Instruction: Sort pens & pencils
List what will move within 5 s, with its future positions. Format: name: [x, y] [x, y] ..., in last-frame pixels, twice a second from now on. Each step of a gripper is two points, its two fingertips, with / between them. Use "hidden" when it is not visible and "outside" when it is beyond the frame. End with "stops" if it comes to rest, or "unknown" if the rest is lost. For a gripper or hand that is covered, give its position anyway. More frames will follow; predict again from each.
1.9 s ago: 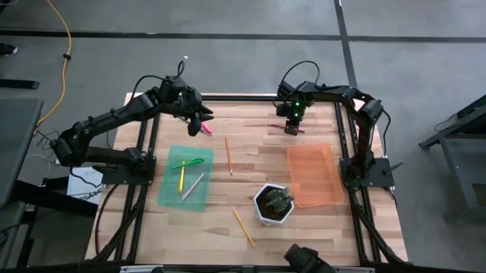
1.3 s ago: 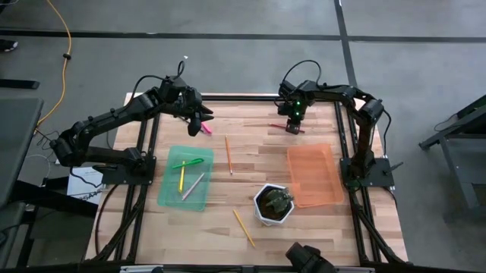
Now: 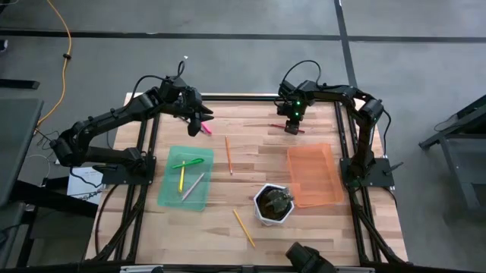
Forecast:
red pencil: [287, 128] [287, 128] [287, 128] [287, 128] [287, 128] [287, 128] [288, 127] [288, 126] [288, 124] [283, 121] [281, 116]
robot's right gripper: [289, 130]/[290, 127] [290, 129]/[291, 127] [289, 128]/[290, 125] [290, 129]/[291, 126] [289, 129]/[290, 126] [290, 132]/[291, 129] [291, 130]/[293, 126] [292, 128]/[294, 125] [293, 127]/[293, 127] [288, 124]/[288, 124] [279, 120]/[279, 120]

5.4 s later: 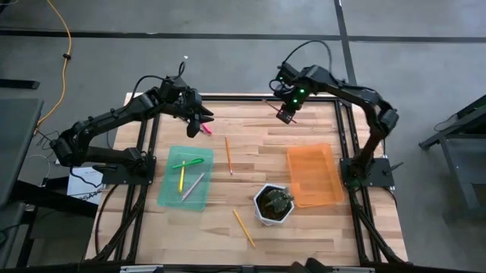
red pencil: [279, 111] [295, 123] [298, 142] [301, 162] [304, 181] stops
robot's left gripper: [213, 115]/[214, 120] [213, 115]/[214, 120] [213, 117]/[213, 121] [213, 117]/[214, 120] [213, 121]/[214, 124] [220, 126]/[222, 129] [216, 123]/[218, 127] [197, 128]/[197, 132] [187, 120]/[187, 124] [184, 129]/[184, 133] [186, 128]/[185, 132]
robot's right gripper: [284, 116]/[284, 115] [298, 128]/[299, 128] [314, 159]/[314, 159] [314, 176]/[314, 175] [310, 178]/[313, 173] [306, 161]/[309, 156] [299, 139]/[302, 135] [273, 110]/[277, 107] [245, 121]/[249, 117] [241, 124]/[244, 120] [242, 126]/[246, 121]

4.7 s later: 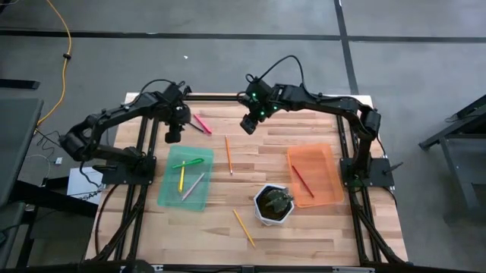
robot's left gripper: [185, 126]/[184, 130] [190, 129]/[189, 133] [207, 128]/[206, 132] [219, 138]/[220, 142] [226, 142]/[229, 144] [225, 152]/[228, 154] [226, 151]/[230, 153] [230, 149]/[234, 150] [228, 144]/[232, 146] [225, 142]/[229, 144] [225, 141]/[229, 143]
robot's right gripper: [241, 125]/[245, 120] [244, 126]/[247, 122] [248, 125]/[251, 120] [262, 112]/[266, 107] [272, 92]/[276, 86] [274, 91]/[277, 87] [271, 94]/[274, 89] stops

